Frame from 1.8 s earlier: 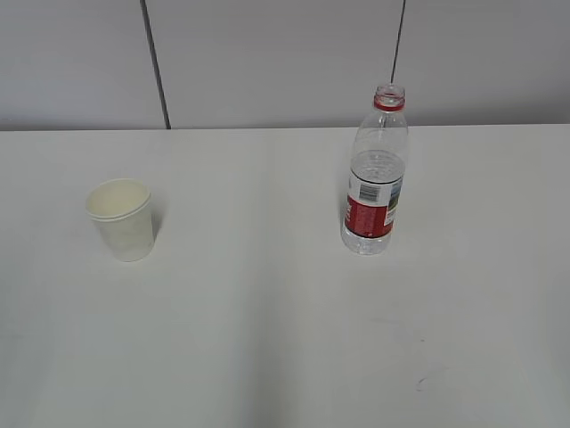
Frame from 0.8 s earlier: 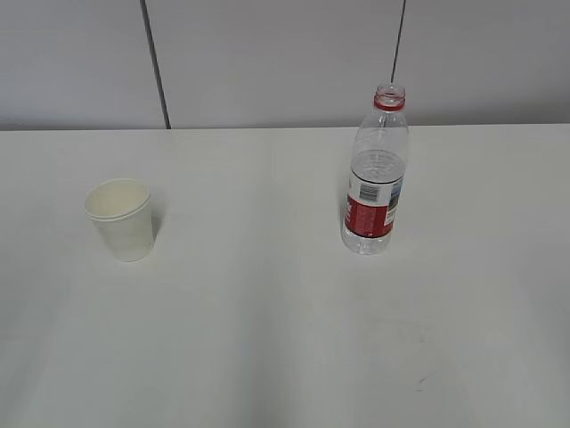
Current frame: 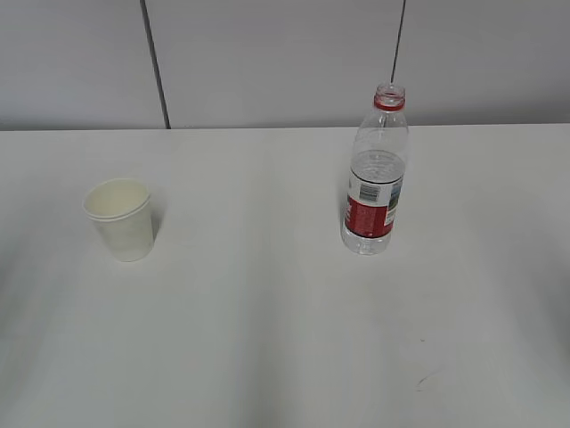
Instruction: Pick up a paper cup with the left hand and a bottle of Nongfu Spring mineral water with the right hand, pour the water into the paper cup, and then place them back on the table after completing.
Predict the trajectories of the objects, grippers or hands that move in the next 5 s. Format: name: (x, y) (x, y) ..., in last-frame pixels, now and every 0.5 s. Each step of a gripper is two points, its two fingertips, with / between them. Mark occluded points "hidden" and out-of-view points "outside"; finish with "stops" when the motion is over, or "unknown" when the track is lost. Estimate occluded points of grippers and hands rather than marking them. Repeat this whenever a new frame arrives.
robot's left gripper: outside outside outside (17, 213)/(40, 218) (62, 276)/(81, 282) (92, 261)/(123, 275) (90, 229)/(137, 239) (113, 218)/(155, 226) (123, 224)/(148, 229) (129, 224)/(153, 230) (133, 225)/(156, 230)
robot's right gripper: outside outside outside outside outside outside outside outside outside (519, 158)/outside (434, 196)/(484, 182)

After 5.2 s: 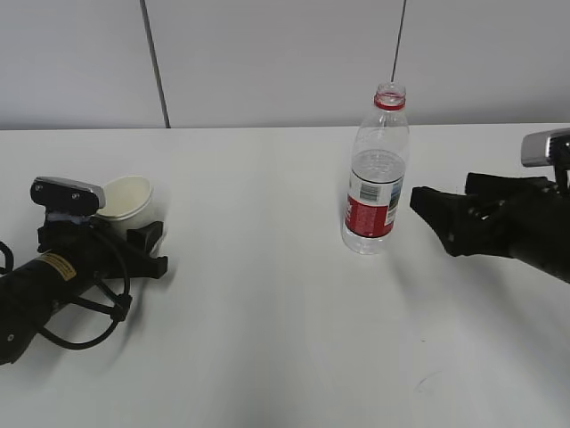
white paper cup: (127, 218) (128, 218) (128, 218) (145, 226) (162, 233) (204, 246) (247, 255) (265, 257) (273, 251) stops
clear water bottle with red label: (376, 174) (376, 174) (372, 171) (369, 168) (365, 164) (362, 164) (362, 167) (365, 168) (366, 165) (367, 157) (367, 150)
robot's left gripper: (134, 225)/(157, 231) (135, 225)/(158, 231) (135, 225)/(158, 231) (138, 225)/(161, 232) (160, 232)/(181, 241) (217, 252)/(234, 265) (265, 257)/(283, 274) (276, 261)/(293, 279) (285, 254)/(302, 272) stops
robot's right gripper: (417, 196)/(464, 184) (387, 196)/(427, 185) (351, 196)/(386, 183) (341, 183)/(374, 171) (346, 182)/(369, 173) (348, 185)/(371, 172) (355, 188)/(375, 166) (360, 186)/(376, 157) (363, 180)/(376, 149) (365, 174)/(376, 142) (367, 160)/(377, 128)

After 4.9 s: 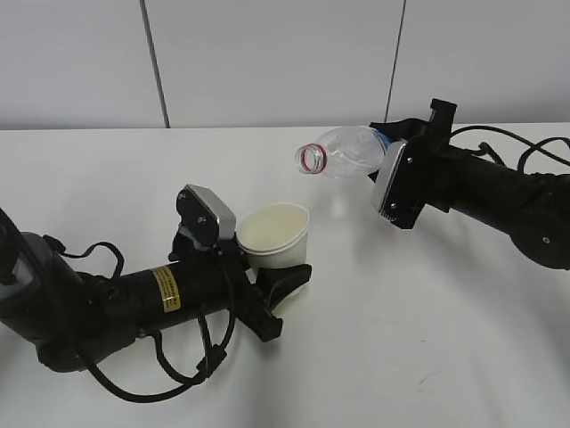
clear water bottle with red label: (367, 151) (366, 146) (358, 145) (351, 145) stops
robot's right gripper: (367, 161)/(377, 129) (368, 158)/(376, 126) (366, 151)/(374, 118) (357, 152)/(363, 120) stops

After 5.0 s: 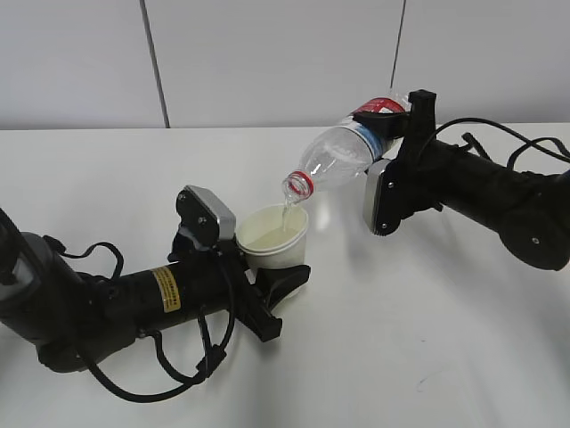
white paper cup: (273, 252) (273, 252) (273, 251) (272, 250) (263, 243) (231, 227) (199, 201) (182, 179) (174, 189) stops
clear water bottle with red label: (351, 144) (353, 143) (362, 137) (374, 125) (383, 126) (389, 127) stops
robot's left gripper: (285, 256)/(302, 273) (285, 256)/(302, 273) (284, 255)/(301, 273) (283, 253)/(300, 270) (280, 251)/(297, 267) (246, 233)/(264, 246) (202, 208)/(220, 219) (190, 181)/(209, 191) (181, 195)/(200, 203) (181, 195)/(200, 203) (165, 194)/(198, 204)
robot's right gripper: (359, 149)/(363, 118) (359, 151)/(365, 119) (365, 147)/(379, 115) (364, 143)/(389, 122) (370, 148)/(397, 137) (373, 144)/(400, 139) stops

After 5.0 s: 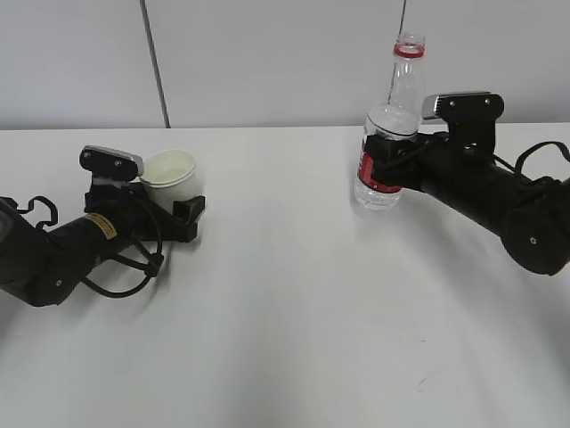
clear water bottle with red label: (392, 126) (390, 134) (387, 146) stops
robot's left gripper: (164, 194)/(197, 204) (159, 189)/(193, 198) (151, 174)/(187, 184) (145, 164)/(182, 174) (134, 145)/(173, 156) (127, 130)/(167, 142) (108, 138)/(150, 151) (46, 219)/(91, 227) outside/(25, 299) outside outside
robot's right gripper: (373, 144)/(400, 140) (373, 149)/(399, 146) (370, 165)/(396, 162) (370, 165)/(396, 162) (362, 181)/(403, 175) (370, 189)/(411, 183) (404, 185)/(450, 178) (476, 193)/(530, 189) (555, 251)/outside outside outside

